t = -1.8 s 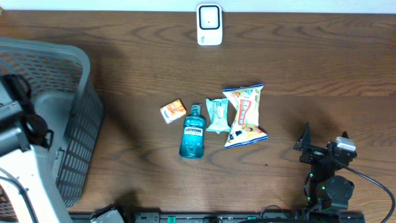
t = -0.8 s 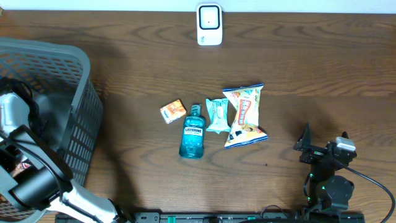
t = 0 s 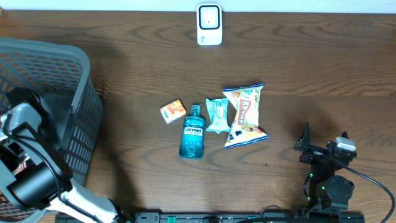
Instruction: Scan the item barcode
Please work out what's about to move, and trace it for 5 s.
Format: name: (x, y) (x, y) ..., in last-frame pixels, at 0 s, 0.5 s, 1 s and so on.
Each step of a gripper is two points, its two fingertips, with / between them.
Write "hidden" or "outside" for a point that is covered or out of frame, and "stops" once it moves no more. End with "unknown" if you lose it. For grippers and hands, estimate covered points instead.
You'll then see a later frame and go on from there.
red-orange candy bar: (26, 162) hidden (19, 131) (33, 98) (93, 83) (164, 94) (197, 101) (200, 107) (200, 111) (199, 114) (198, 117)
robot's left gripper: (36, 167)/(29, 148) (36, 163)/(35, 162) (26, 143)/(25, 141) (21, 95)/(21, 94) (113, 91)/(114, 92) (174, 105)/(175, 106) (203, 109)/(204, 109) (207, 109)/(209, 109) (203, 116)/(204, 115) (208, 121)/(210, 121) (202, 121)/(204, 121)

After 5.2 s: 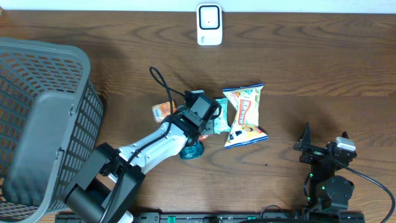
small orange box: (165, 111) hidden hidden (148, 113) stops
robot's left gripper: (198, 121)/(207, 120) (186, 101)/(216, 101) (139, 10)/(186, 14) outside (17, 31)/(81, 27) outside/(46, 115) outside/(44, 149) outside/(38, 203) outside outside/(24, 183) (59, 141)/(108, 149)
robot's right gripper: (308, 123)/(342, 131) (308, 123)/(343, 131) (308, 123)/(342, 131) (308, 123)/(342, 131) (308, 123)/(342, 131) (308, 123)/(343, 131) (308, 123)/(342, 131) (308, 123)/(343, 131) (308, 123)/(343, 131) (287, 125)/(313, 126) (274, 131)/(292, 128)

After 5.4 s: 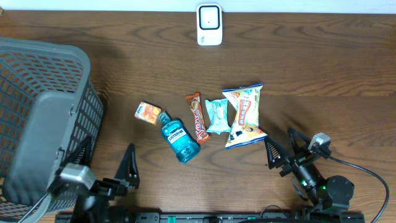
cream snack bag with blue edges: (246, 115) (246, 115) (246, 115) (246, 115) (250, 115) (248, 115) (244, 114) (241, 112) (240, 110) (244, 88) (244, 52)
robot's left gripper: (94, 136)/(133, 143) (121, 136)/(151, 143) (125, 137)/(155, 146) (129, 140)/(157, 147) (131, 144)/(158, 150) stops
robot's right gripper: (267, 138)/(287, 129) (255, 119)/(281, 113) (226, 120)/(244, 115) (235, 115)/(250, 115) (245, 113)/(246, 113) (242, 120)/(243, 120) (237, 111)/(237, 111) (236, 112)/(236, 112) (233, 116)/(233, 116) (246, 86)/(247, 86) (246, 48)/(246, 48)

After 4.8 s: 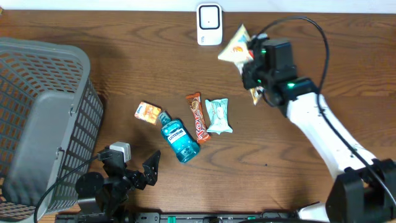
cream snack bag with blue edges: (247, 62) (238, 38) (245, 21) (320, 35) (369, 56) (380, 87) (391, 118) (395, 130) stops
robot's right gripper: (247, 63)/(247, 63) (235, 28)/(236, 28) (228, 27)/(228, 27) (306, 24)/(306, 24) outside outside outside (304, 39)/(332, 55) (209, 98)/(236, 93) (217, 107)/(219, 106) (215, 114)/(215, 114)

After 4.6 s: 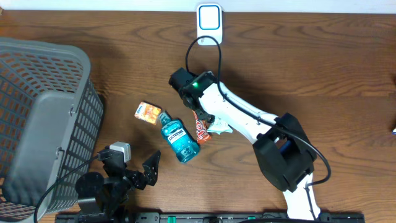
mint-green wipes packet: (218, 116) (218, 116) (224, 121) (225, 122) (223, 118) (224, 116) (225, 118) (218, 128) (213, 130) (210, 126) (208, 119)
robot's right gripper: (219, 106)/(219, 106) (215, 116)/(215, 116) (221, 123)/(221, 123) (207, 115)/(227, 107) (215, 124)/(230, 116) (220, 127)/(231, 120) (229, 126)/(229, 126) (216, 134)/(216, 134) (211, 139)/(211, 139) (202, 130)/(202, 130) (208, 122)/(208, 122)

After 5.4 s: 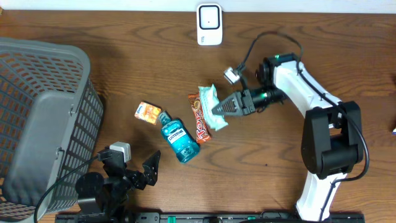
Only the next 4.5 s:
mint-green wipes packet: (212, 107) (199, 76) (197, 16) (257, 38) (318, 60) (371, 83) (381, 94) stops
robot's right gripper: (212, 111)/(212, 111) (199, 81)/(199, 81) (196, 27)/(196, 27) (207, 15)/(207, 15) (273, 43)/(273, 43) (374, 84)/(382, 86) (376, 42)/outside (244, 52)/(277, 59) (188, 107)/(208, 103) (193, 118)/(204, 114)

